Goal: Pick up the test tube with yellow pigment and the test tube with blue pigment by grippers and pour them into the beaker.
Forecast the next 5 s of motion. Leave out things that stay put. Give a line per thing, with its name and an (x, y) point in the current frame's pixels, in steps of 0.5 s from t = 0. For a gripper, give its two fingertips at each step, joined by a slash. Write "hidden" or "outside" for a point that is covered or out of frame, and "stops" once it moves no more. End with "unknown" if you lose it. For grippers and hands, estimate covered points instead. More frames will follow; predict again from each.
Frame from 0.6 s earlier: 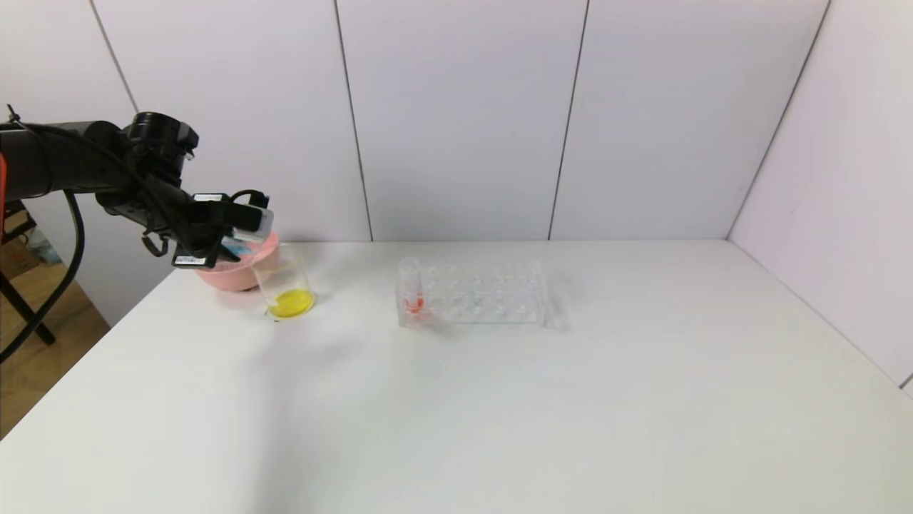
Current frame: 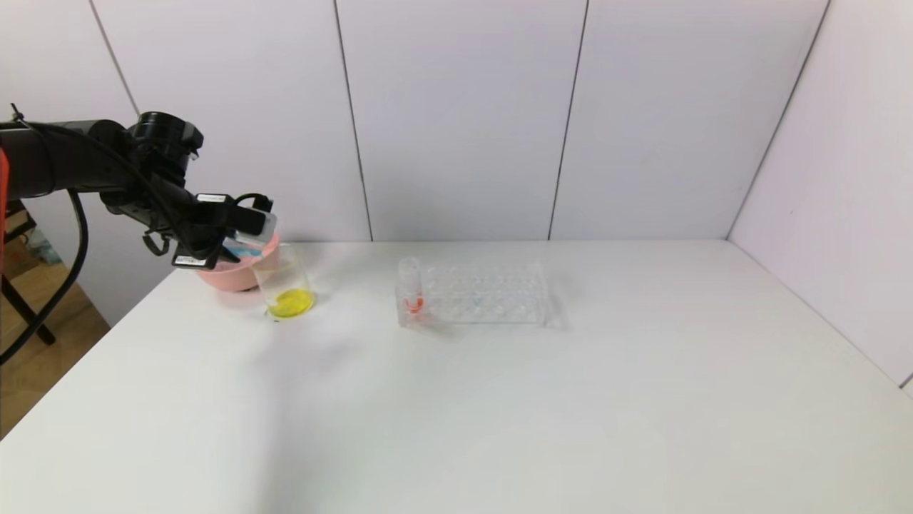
clear test tube with blue pigment: (242, 248) (243, 247) (244, 246) (247, 248) (251, 248) (254, 247) (256, 243) (255, 231) (244, 223) (236, 228) (241, 240)
robot's left gripper: (238, 236)/(235, 249) (236, 235)/(232, 248) (235, 232)/(232, 245) (236, 232)/(233, 245) (234, 232)/(231, 245) (231, 229)/(228, 242) (230, 224)/(226, 237) (229, 219)/(226, 233) (246, 214)/(251, 225) (238, 199)/(244, 207) (229, 201)/(235, 206)

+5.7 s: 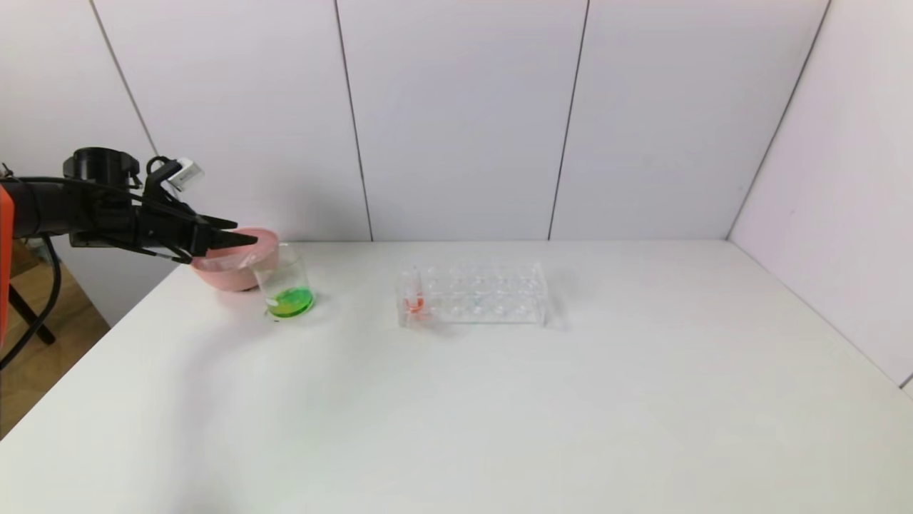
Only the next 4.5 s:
robot's left gripper: (232, 221)/(251, 233) (200, 172)/(234, 190) outside/(85, 26) outside outside outside outside outside stops

